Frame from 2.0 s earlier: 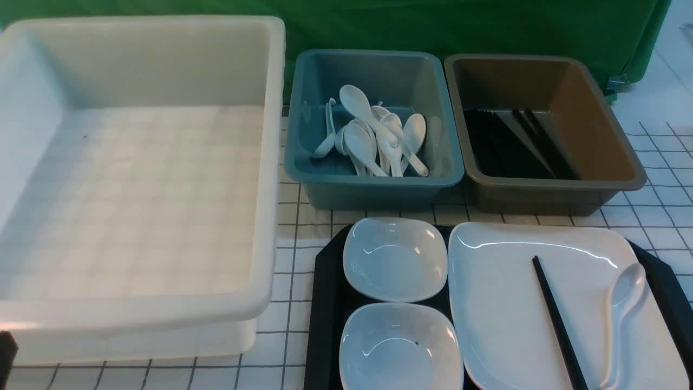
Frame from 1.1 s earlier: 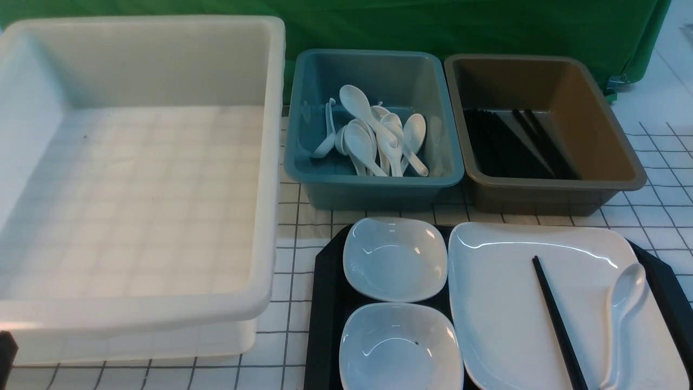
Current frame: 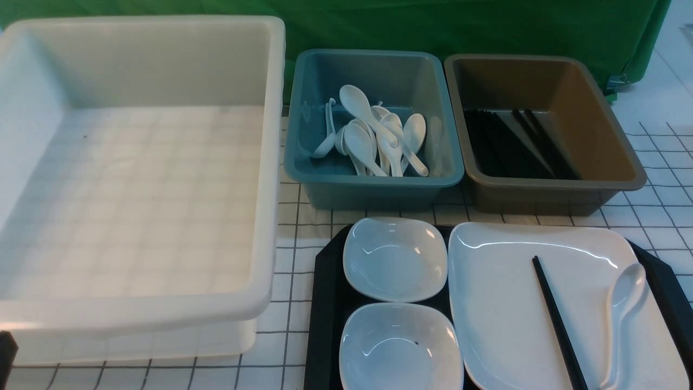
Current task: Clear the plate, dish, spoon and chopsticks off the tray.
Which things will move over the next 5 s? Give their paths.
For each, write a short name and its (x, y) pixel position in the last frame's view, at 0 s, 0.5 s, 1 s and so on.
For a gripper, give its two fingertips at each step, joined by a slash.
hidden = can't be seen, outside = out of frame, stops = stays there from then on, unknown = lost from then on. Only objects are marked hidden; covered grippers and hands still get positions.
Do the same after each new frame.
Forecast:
black chopsticks: (560, 327) (560, 327) (560, 327) (560, 327) (560, 327) (560, 327) (559, 327) (560, 290) (566, 140) (529, 121) (510, 125)
robot's right gripper: outside outside outside outside (610, 357)/(631, 357) (554, 362)/(583, 356) (558, 375)/(578, 371) (575, 365)/(586, 362) (558, 120)/(570, 119) (524, 89)/(534, 88) (517, 145)/(538, 144)

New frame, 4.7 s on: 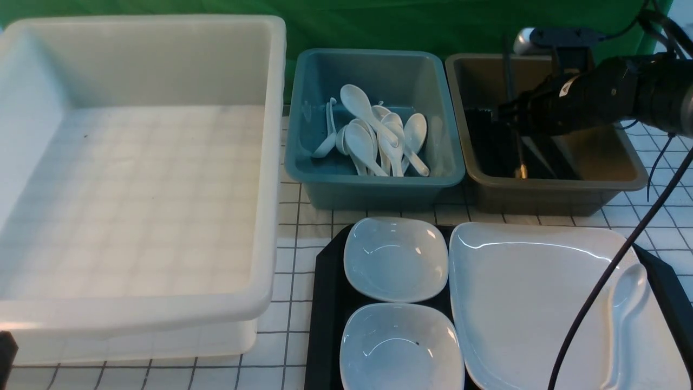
black chopsticks: (514, 113) (507, 132) (504, 143) stops
white spoon: (622, 319) (622, 319) (622, 319) (622, 319) (627, 320) (631, 322) (573, 156) (414, 82) (390, 128) (381, 146) (381, 146)
robot's right gripper: (512, 122)/(524, 122) (562, 128)/(574, 126) (653, 275)/(657, 275) (596, 354)/(631, 358) (596, 353)/(616, 355) (621, 351)/(628, 352) (575, 171)/(580, 171) (411, 108)/(418, 106) (404, 119)/(413, 117) (553, 72)/(553, 71) outside

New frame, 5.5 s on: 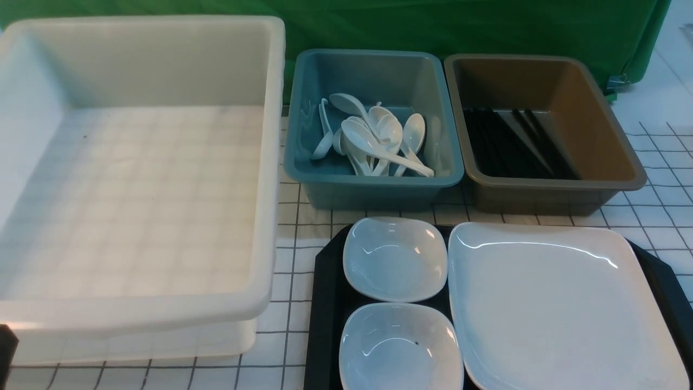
small white dish: (401, 352) (401, 352) (401, 352) (401, 352) (401, 352) (401, 352) (401, 352) (403, 364) (406, 375) (403, 382) (409, 378)
robot's left gripper: outside/(2, 336) (6, 317)/(5, 315) (80, 209)/(83, 208) (313, 291)/(316, 291) (366, 342)/(389, 355) (355, 300)/(380, 328) (354, 300)/(373, 329) (372, 325)/(392, 353) (358, 344)/(377, 375) (369, 366)/(381, 386) (373, 359)/(377, 365)

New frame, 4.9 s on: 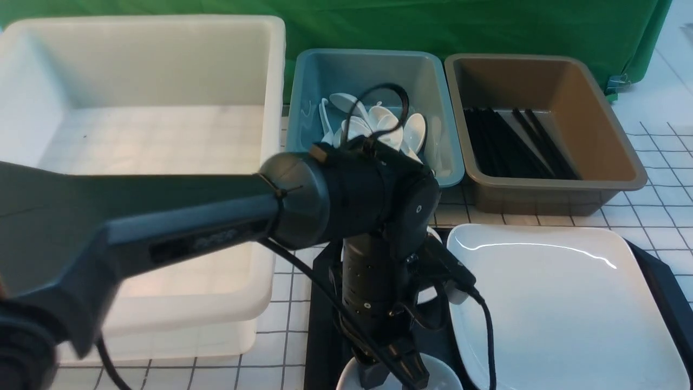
small white dish: (398, 388) (452, 340) (222, 85) (156, 175) (171, 203) (186, 230) (198, 252) stops
robot's left gripper: (369, 368)/(375, 379) (416, 292)/(418, 294) (166, 79)/(168, 78) (109, 189)/(111, 188) (141, 232)/(146, 227) (144, 262)/(174, 244) (145, 180)/(176, 164) (347, 282)/(349, 283) (390, 279)/(398, 321) (404, 273)/(409, 315) (386, 277)/(395, 300)

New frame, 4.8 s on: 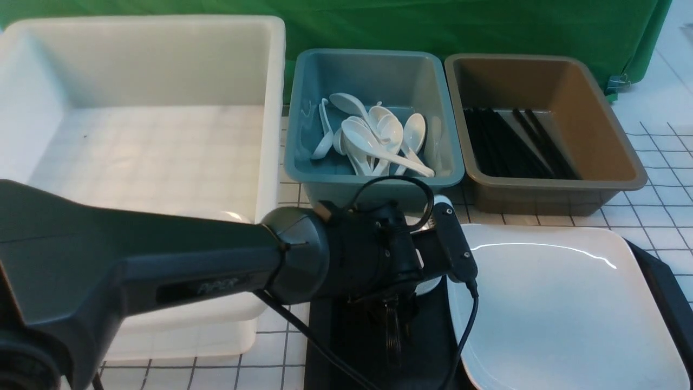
small white dish: (393, 260) (392, 243) (401, 199) (297, 210) (194, 221) (177, 224) (197, 249) stops
robot's left gripper: (384, 273)/(394, 304) (399, 285)/(400, 289) (423, 224)/(424, 225) (166, 128)/(169, 128) (195, 203)/(197, 203) (212, 211)/(214, 211) (207, 205)/(241, 209) (337, 164)/(341, 164) (467, 319)/(483, 322) (438, 343)/(482, 346) (450, 348)/(488, 344)

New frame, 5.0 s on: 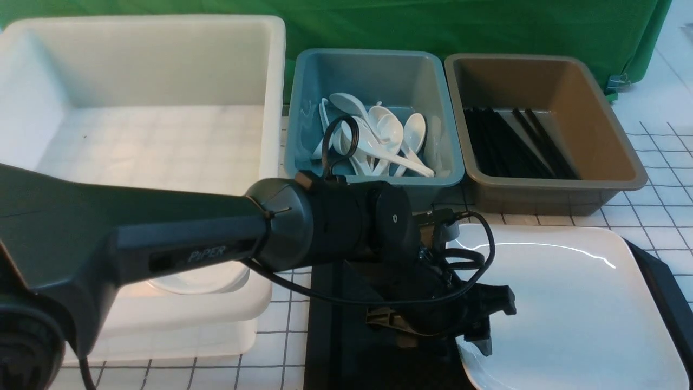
large white square plate: (561, 315) (567, 314) (577, 312) (592, 300) (574, 255) (399, 113) (203, 40) (70, 90) (78, 141) (84, 154) (90, 163)
black tray: (501, 324) (504, 324) (514, 323) (523, 321) stops
robot's left gripper: (450, 348)/(488, 344) (464, 351)/(498, 344) (489, 344)/(523, 335) (503, 325)/(505, 325) (524, 251)/(527, 251) (421, 81)/(424, 79) outside outside outside outside outside

